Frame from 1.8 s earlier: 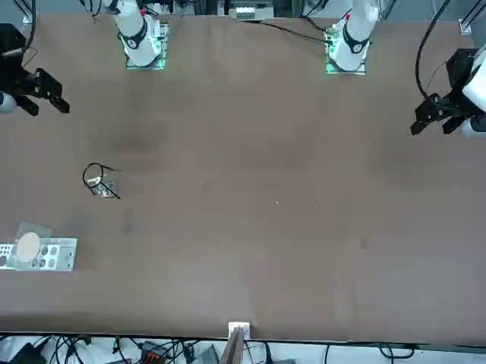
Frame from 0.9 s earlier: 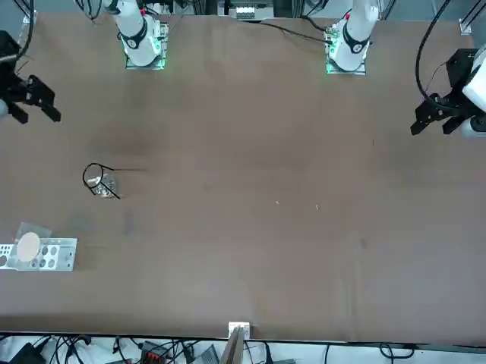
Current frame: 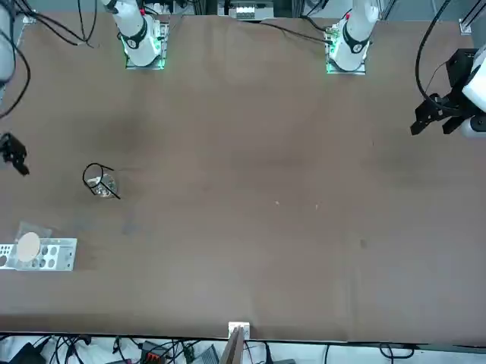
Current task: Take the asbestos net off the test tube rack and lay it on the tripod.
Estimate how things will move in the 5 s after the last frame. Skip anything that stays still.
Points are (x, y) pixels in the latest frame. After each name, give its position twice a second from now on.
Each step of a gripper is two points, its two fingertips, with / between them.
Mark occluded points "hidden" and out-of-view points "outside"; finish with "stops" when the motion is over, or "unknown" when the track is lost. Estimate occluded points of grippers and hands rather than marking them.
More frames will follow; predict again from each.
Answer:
left gripper: (27, 174)/(0, 185) (27, 204)/(0, 218) (30, 206)/(2, 222) (37, 210)/(11, 226) (43, 217)/(19, 231) (43, 222)/(22, 237) (42, 226)/(24, 239) (41, 227)/(27, 240) (34, 234)/(31, 237) (29, 234)/(25, 238) (20, 230)/(16, 233)

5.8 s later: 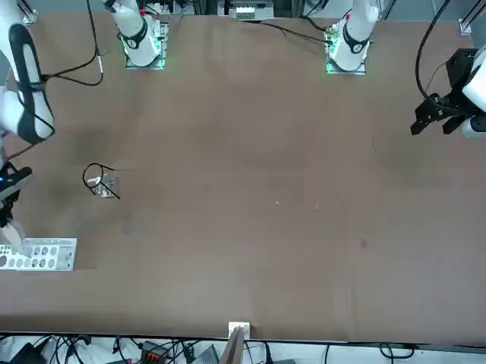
asbestos net with white disc: (14, 237) (8, 223) (3, 214) (23, 202) (55, 187) (79, 178) (86, 172) (88, 173) stops
left gripper: (6, 223)/(2, 226) (2, 208)/(0, 210) (0, 198)/(0, 200) (22, 189)/(19, 190) (60, 178)/(58, 178) (84, 170)/(82, 169) (93, 169)/(91, 167) (96, 170)/(95, 168) (99, 171)/(98, 170) stops

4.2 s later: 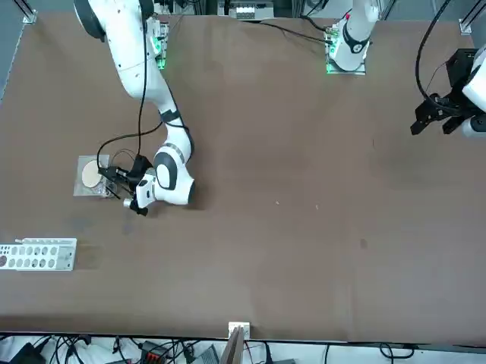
left gripper: (99, 172)/(98, 171) (99, 173)/(98, 171) (99, 173)/(98, 171) (101, 174)/(98, 170) (102, 174)/(97, 169) (102, 175)/(95, 168) (95, 173)/(87, 168) (88, 172)/(80, 167) (77, 156)/(69, 151) (59, 153)/(57, 144) (46, 147)/(45, 140)

